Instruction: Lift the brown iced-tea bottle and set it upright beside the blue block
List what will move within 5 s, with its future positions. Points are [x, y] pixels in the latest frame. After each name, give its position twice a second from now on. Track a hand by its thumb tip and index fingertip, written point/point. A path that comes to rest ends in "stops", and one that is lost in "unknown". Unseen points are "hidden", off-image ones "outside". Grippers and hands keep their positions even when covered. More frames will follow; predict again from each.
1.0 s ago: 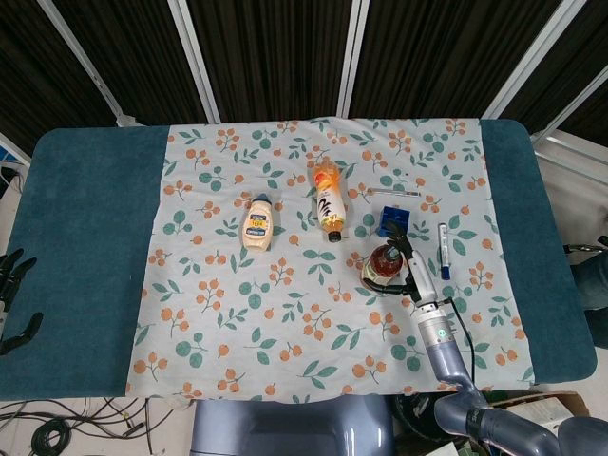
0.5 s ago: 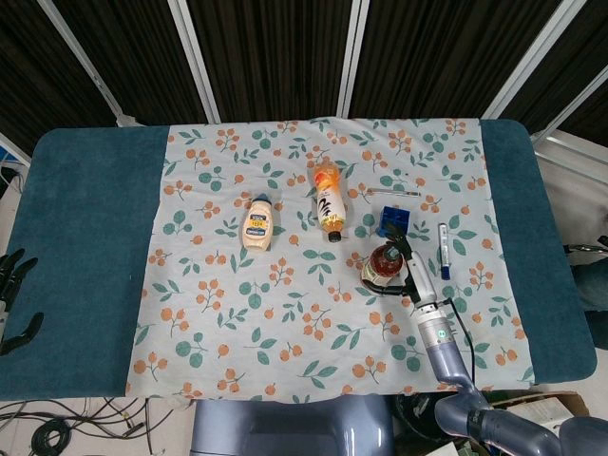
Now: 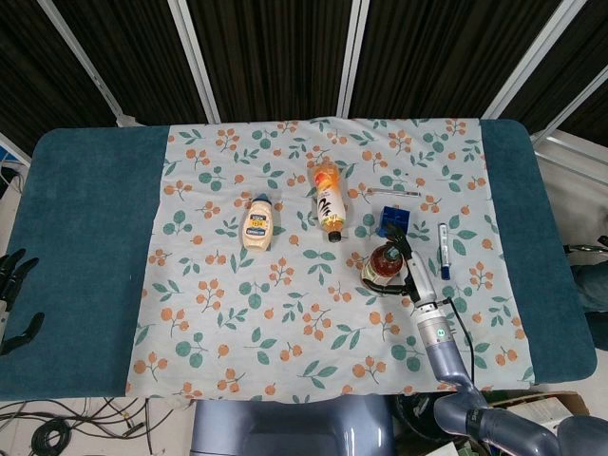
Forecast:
brown iced-tea bottle: [382, 265] [381, 266] [384, 260] [387, 242] [387, 227] [403, 226] [399, 235] [391, 239] [411, 214] [404, 239] [405, 241]
right robot hand: [363, 280]/[387, 224] [363, 277]/[373, 237] [366, 264]/[370, 241] [366, 249]/[369, 229] [368, 236]/[365, 214] [393, 228]/[381, 202] [379, 246]/[376, 223] [374, 254]/[377, 223] [389, 224]/[384, 199] [388, 248]/[381, 225] [387, 255]/[387, 225]

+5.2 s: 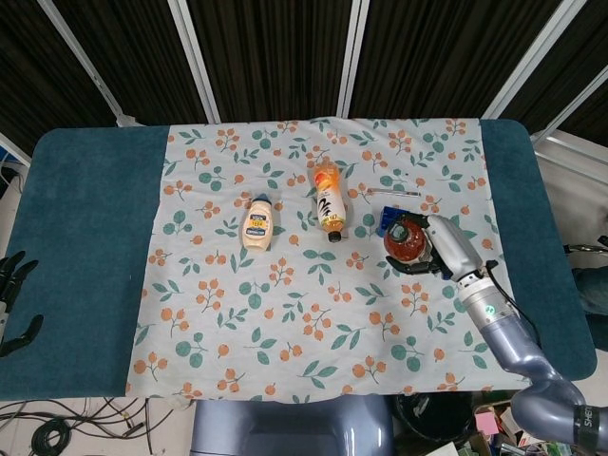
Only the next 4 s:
brown iced-tea bottle: [406, 242] [418, 226] [442, 229] [413, 238] [402, 248] [398, 261] [388, 269] [394, 276] [395, 277]
right robot hand: [387, 257]/[389, 225] [408, 231]/[395, 202] [440, 234]/[424, 196] [392, 251]/[394, 224] [383, 256]/[390, 228] [379, 266]/[390, 242] [368, 280]/[382, 229] [395, 287]/[416, 221] [463, 307]/[480, 239]

